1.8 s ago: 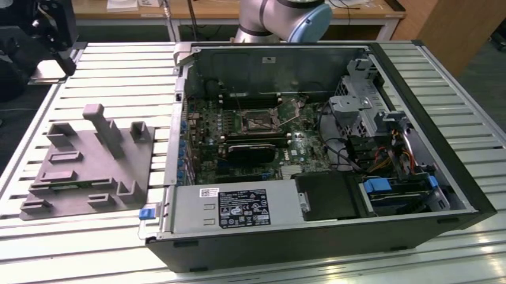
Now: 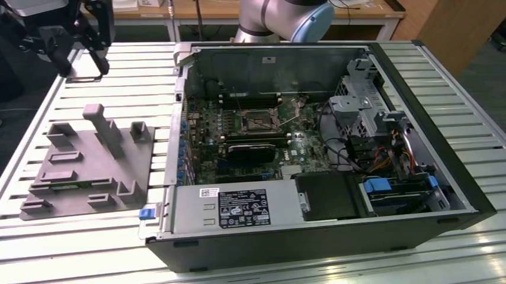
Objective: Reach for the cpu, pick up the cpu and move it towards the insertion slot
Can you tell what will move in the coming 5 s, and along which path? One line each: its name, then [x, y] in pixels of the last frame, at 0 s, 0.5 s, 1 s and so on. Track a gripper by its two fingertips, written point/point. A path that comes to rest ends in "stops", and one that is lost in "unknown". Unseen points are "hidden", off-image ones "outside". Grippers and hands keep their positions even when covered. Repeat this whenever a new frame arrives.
silver square CPU: [85, 69] [98, 69] [112, 69] [126, 69] [139, 69] [152, 68] [164, 68] [176, 67] [192, 67] [206, 66] [218, 66]
gripper: [112, 72]/[80, 74] [127, 71]/[95, 73] [140, 71]/[108, 73] [152, 71]/[121, 72] [164, 70]/[133, 72] [176, 70]/[145, 72] [188, 70]/[157, 71] [199, 69]/[169, 71] [211, 69]/[182, 71] [225, 69]/[196, 70] [237, 68]/[208, 70]

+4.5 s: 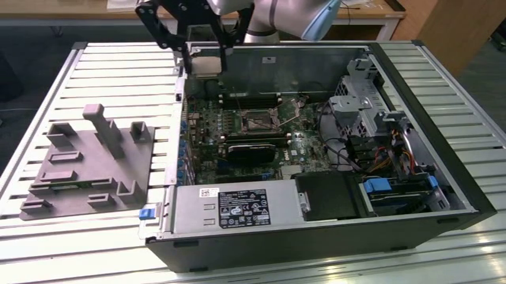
silver square CPU: [206, 66] [218, 66] [228, 67] [236, 67] [242, 68] [246, 69] [250, 70] [253, 71] [258, 71] [263, 70] [266, 68]
gripper: [225, 69]/[196, 70] [237, 68]/[208, 70] [246, 68]/[218, 70] [254, 69]/[225, 71] [259, 70]/[232, 72] [263, 72]/[237, 74] [266, 73]/[240, 74] [269, 73]/[243, 75] [273, 73]/[248, 75] [278, 73]/[253, 74] [280, 71]/[255, 72]

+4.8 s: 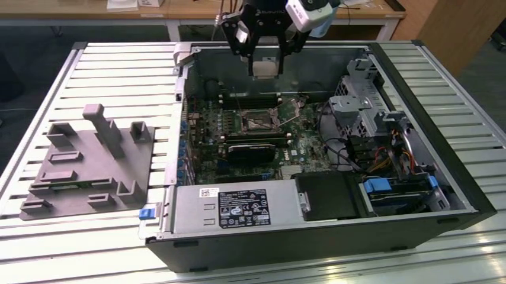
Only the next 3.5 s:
silver square CPU: [266, 69] [266, 67] [266, 65] [269, 63] [271, 62] stops
gripper: [279, 72]/[255, 73] [279, 69]/[255, 70] [280, 67]/[257, 68] [283, 66]/[260, 67] [284, 64]/[261, 65] stops

